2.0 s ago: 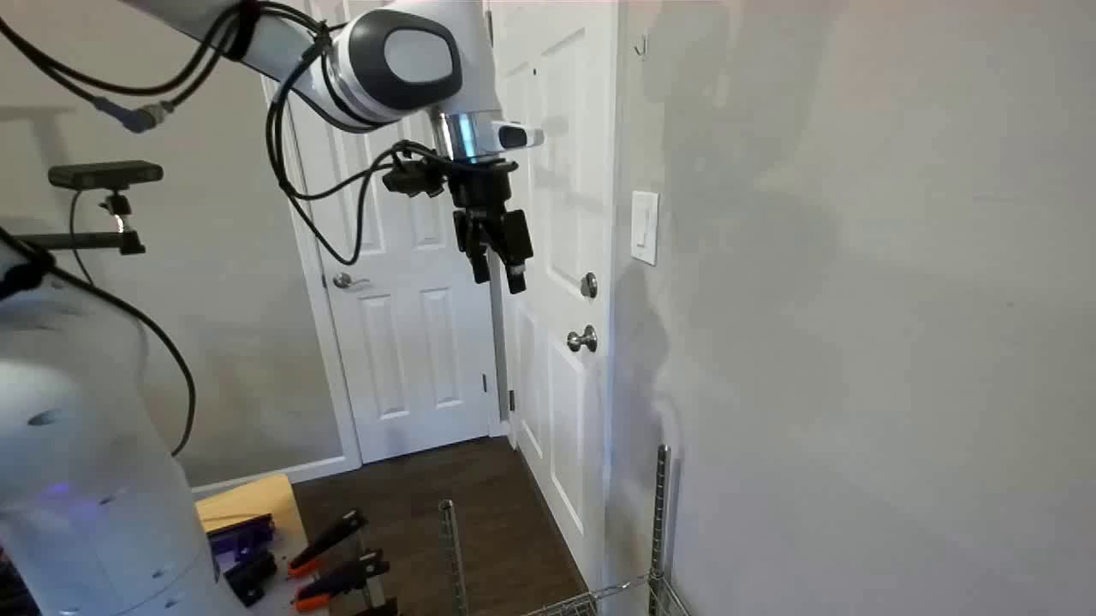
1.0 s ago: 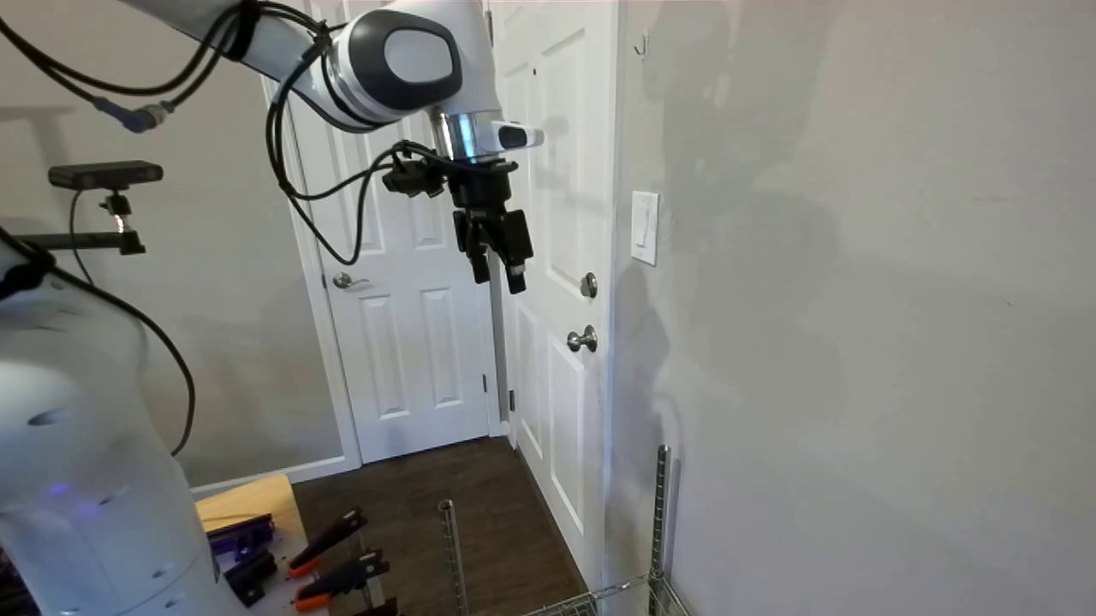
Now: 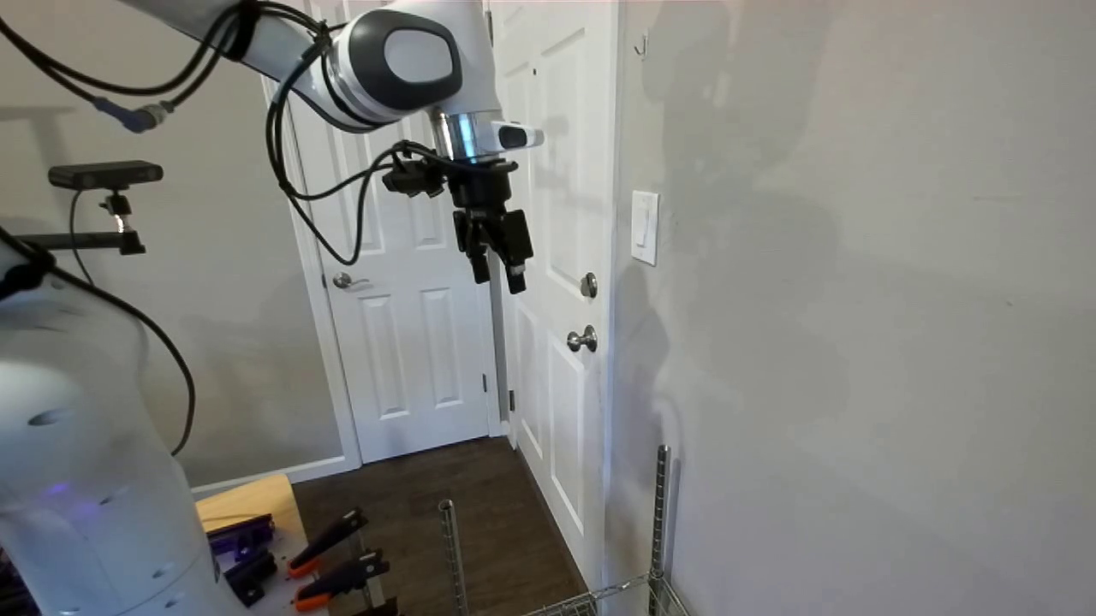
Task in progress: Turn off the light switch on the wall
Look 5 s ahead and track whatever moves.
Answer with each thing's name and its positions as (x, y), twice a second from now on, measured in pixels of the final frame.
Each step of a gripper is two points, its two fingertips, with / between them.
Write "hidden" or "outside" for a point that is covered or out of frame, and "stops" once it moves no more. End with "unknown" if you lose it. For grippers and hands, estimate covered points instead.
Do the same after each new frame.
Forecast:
gripper: (518, 292)/(486, 284) (518, 292)/(486, 284) (518, 292)/(486, 284) (520, 293)/(487, 286) (525, 307)/(490, 304) (580, 290)/(548, 291) (595, 285)/(566, 284) (587, 294)/(559, 292) (567, 280)/(544, 267) (583, 235)/(562, 219) (597, 244)/(580, 228)

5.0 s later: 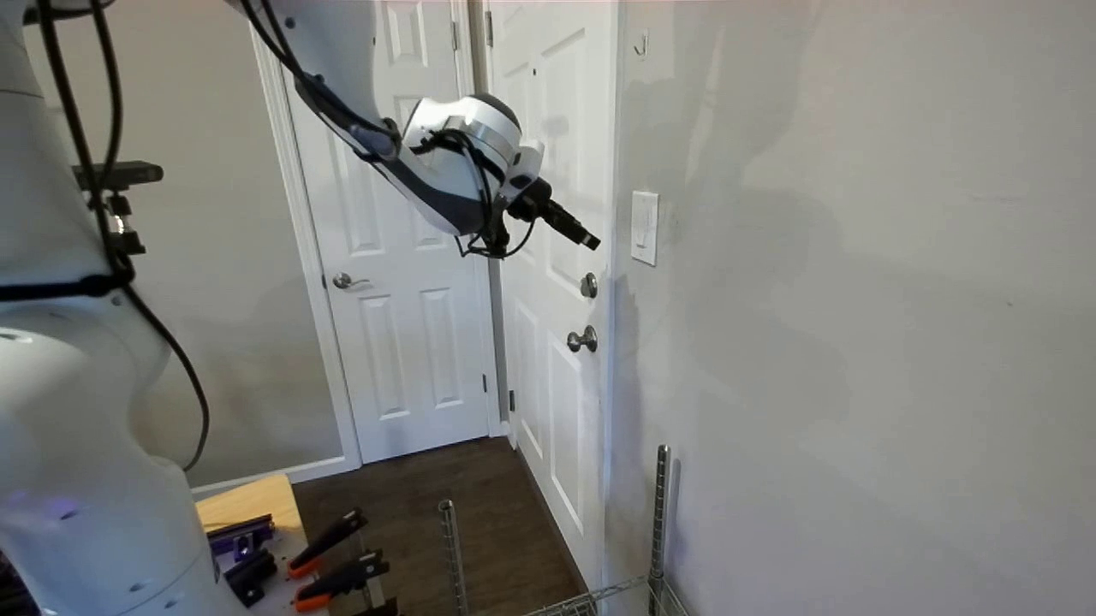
gripper: (597, 244)/(580, 228) (608, 261)/(594, 239) (627, 256)/(615, 231) (640, 255)/(631, 229) (647, 262)/(638, 236) (643, 273)/(634, 247) (648, 257)/(638, 232) (665, 276)/(659, 249) (651, 278)/(644, 249) (617, 269)/(608, 242) (614, 265)/(605, 238)

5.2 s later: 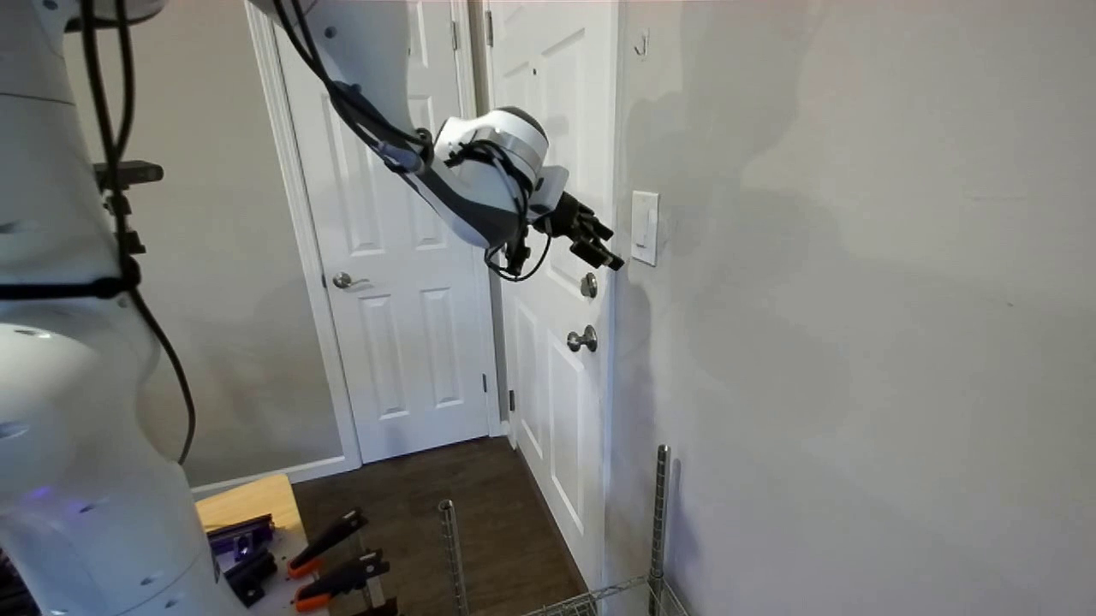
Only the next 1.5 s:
gripper: (621, 265)/(612, 237) (645, 273)/(637, 244) (644, 278)/(638, 249) (588, 302)/(587, 274)

